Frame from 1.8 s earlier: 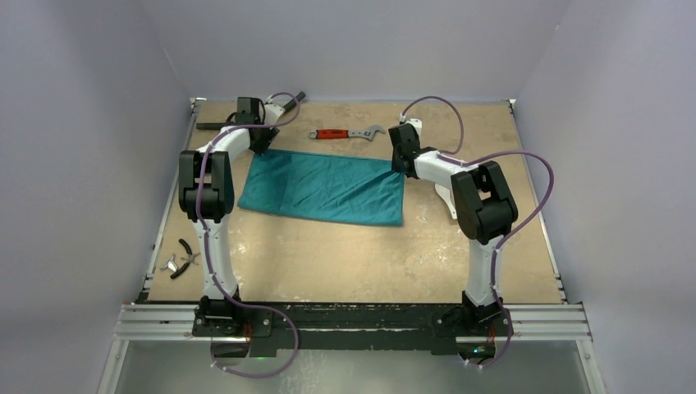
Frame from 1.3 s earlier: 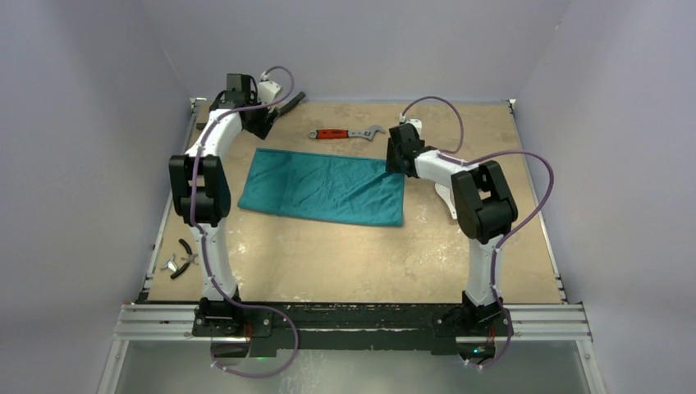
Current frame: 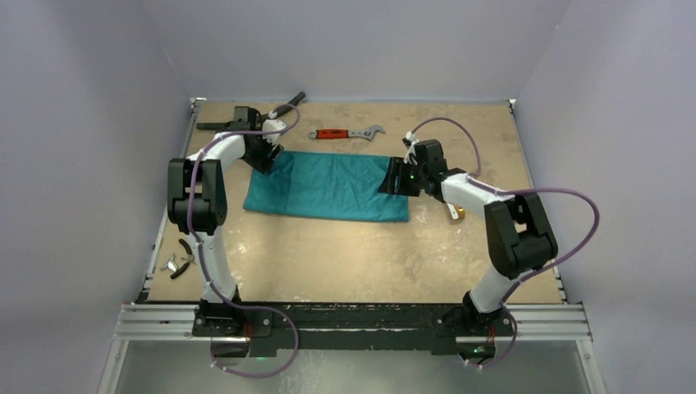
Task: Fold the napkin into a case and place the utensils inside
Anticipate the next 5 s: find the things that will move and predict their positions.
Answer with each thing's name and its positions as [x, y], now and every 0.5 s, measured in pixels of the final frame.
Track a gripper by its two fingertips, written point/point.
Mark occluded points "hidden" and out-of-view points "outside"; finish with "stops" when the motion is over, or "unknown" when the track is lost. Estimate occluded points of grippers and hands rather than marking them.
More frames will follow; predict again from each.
robot's left gripper: [254, 160]/[269, 170] [262, 180]/[273, 190] [257, 192]/[267, 202] [256, 194]/[266, 204] [257, 182]/[270, 195] [256, 191]/[268, 204] [242, 193]/[254, 204] [240, 196]/[251, 207] [247, 166]/[262, 180] [242, 188]/[250, 193] [244, 188]/[248, 191]
robot's right gripper: [380, 190]/[394, 191] [392, 222]/[392, 222] [392, 220]/[392, 220] [398, 218]/[398, 218] [399, 211]/[399, 211] [398, 209]/[398, 209] [399, 211]/[399, 211] [402, 208]/[403, 208] [409, 199]/[425, 207] [401, 208]/[415, 215] [399, 213]/[416, 221]

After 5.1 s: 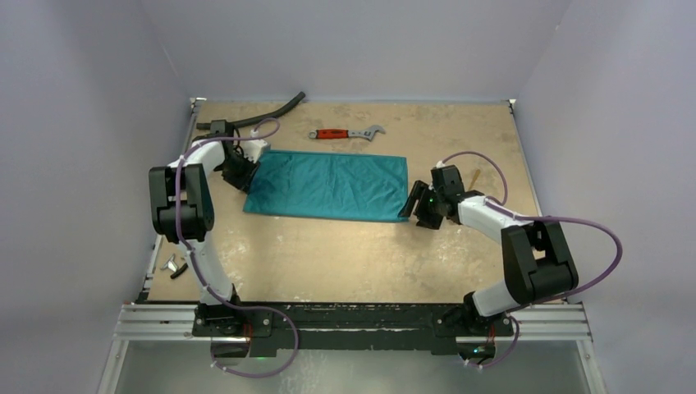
teal cloth napkin: [328, 186] [330, 187] [336, 189] [337, 192] [329, 192] [321, 192] [312, 193] [309, 193] stops
robot's left gripper: [244, 189]/[248, 191] [245, 189]/[248, 192] [253, 194]/[257, 197] [257, 199]/[263, 204] [254, 200]/[258, 203] [257, 199]/[261, 202] stops
robot's right gripper: [400, 215]/[417, 223] [394, 211]/[403, 217] [411, 218]/[411, 218] [422, 204]/[422, 204] [371, 194]/[371, 194] [322, 191]/[322, 191] [302, 193]/[302, 193] [284, 188]/[284, 188] [278, 193]/[278, 193] [282, 210]/[282, 210] [273, 199]/[273, 199]

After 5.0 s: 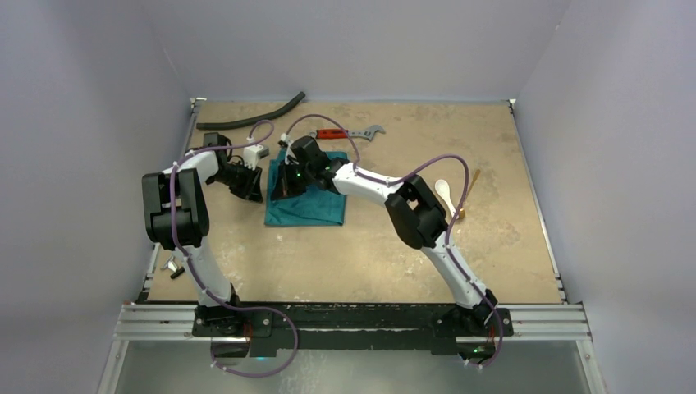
robot's left gripper: [259, 198]/[263, 200] [259, 198]/[263, 200] [258, 194]/[262, 196] [281, 199]/[284, 202] [276, 211]/[279, 214] [273, 209]/[275, 212] stops
robot's right gripper: [273, 198]/[273, 198] [274, 208]/[283, 207] [290, 166]/[298, 166] [328, 158]/[330, 159] [337, 166]/[338, 167] [336, 156]/[337, 156] [340, 159]/[345, 161] [320, 203]/[321, 203] [326, 208]/[327, 209] [324, 225]/[324, 225] [317, 165]/[319, 165]

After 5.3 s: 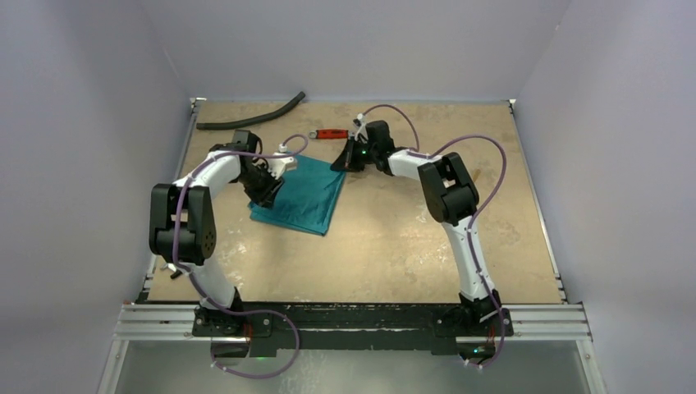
teal cloth napkin: [298, 195] [312, 196] [323, 201] stops
robot's left gripper: [268, 202]/[272, 207] [256, 187]/[262, 192] [266, 181]/[271, 185] [264, 202]/[268, 204] stops
robot's right gripper: [333, 168]/[333, 168] [352, 178]/[352, 178] [356, 180]/[366, 182] [337, 143]/[351, 144] [329, 156]/[341, 156] [332, 158]/[338, 157] [330, 155]/[340, 154] [332, 158]/[340, 157] [334, 158]/[334, 158] [331, 162]/[332, 162] [329, 166]/[330, 166]

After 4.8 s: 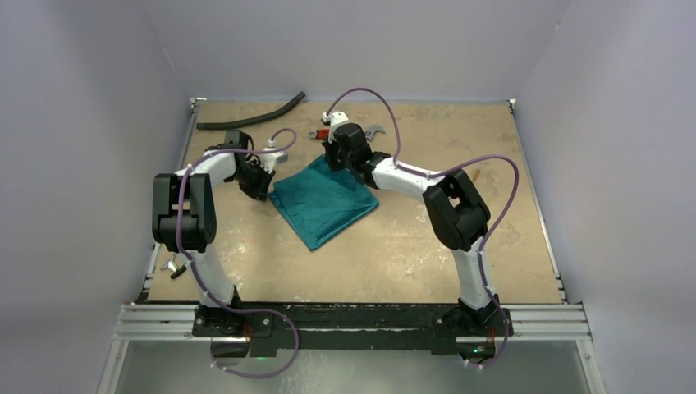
robot's left gripper: [265, 198]/[266, 199] [264, 199]/[266, 200] [264, 199]/[265, 200] [263, 198]/[265, 199] [263, 197]/[265, 199] [260, 189]/[261, 191] [262, 178]/[263, 179] [277, 176]/[279, 177] [275, 191]/[277, 192] stops
robot's right gripper: [327, 158]/[328, 157] [327, 189]/[327, 188] [324, 200]/[325, 200] [319, 210]/[319, 210] [315, 224]/[315, 224] [312, 232]/[313, 232] [309, 246]/[318, 237] [338, 210]/[341, 209] [354, 211]/[354, 211] [358, 212]/[359, 212] [359, 207]/[360, 207]

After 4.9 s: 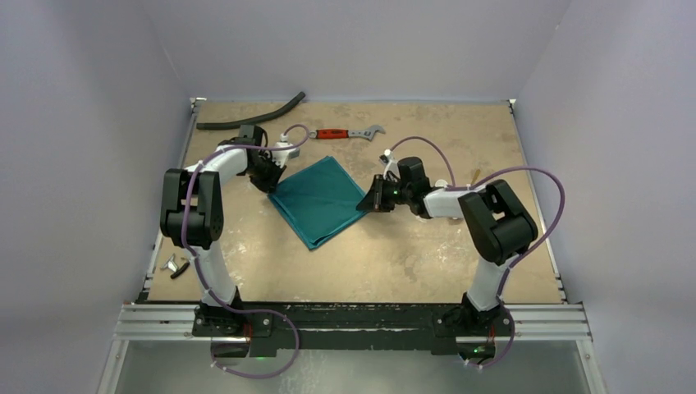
robot's left gripper: [274, 191]/[275, 192] [274, 191]/[275, 192] [273, 191]/[275, 192] [273, 192]/[274, 193] [270, 176]/[274, 179] [276, 190]/[279, 192] [278, 195]/[278, 195] [282, 207]/[283, 208] [272, 168]/[276, 173] [248, 145]/[263, 164] [280, 196]/[276, 222]
robot's right gripper: [357, 207]/[358, 207] [366, 205]/[366, 205] [363, 199]/[363, 199] [366, 203]/[366, 203] [368, 193]/[370, 193] [359, 209]/[360, 209] [364, 209]/[364, 209] [370, 189]/[370, 189] [367, 174]/[367, 174] [354, 186]/[375, 172] [356, 208]/[372, 190]

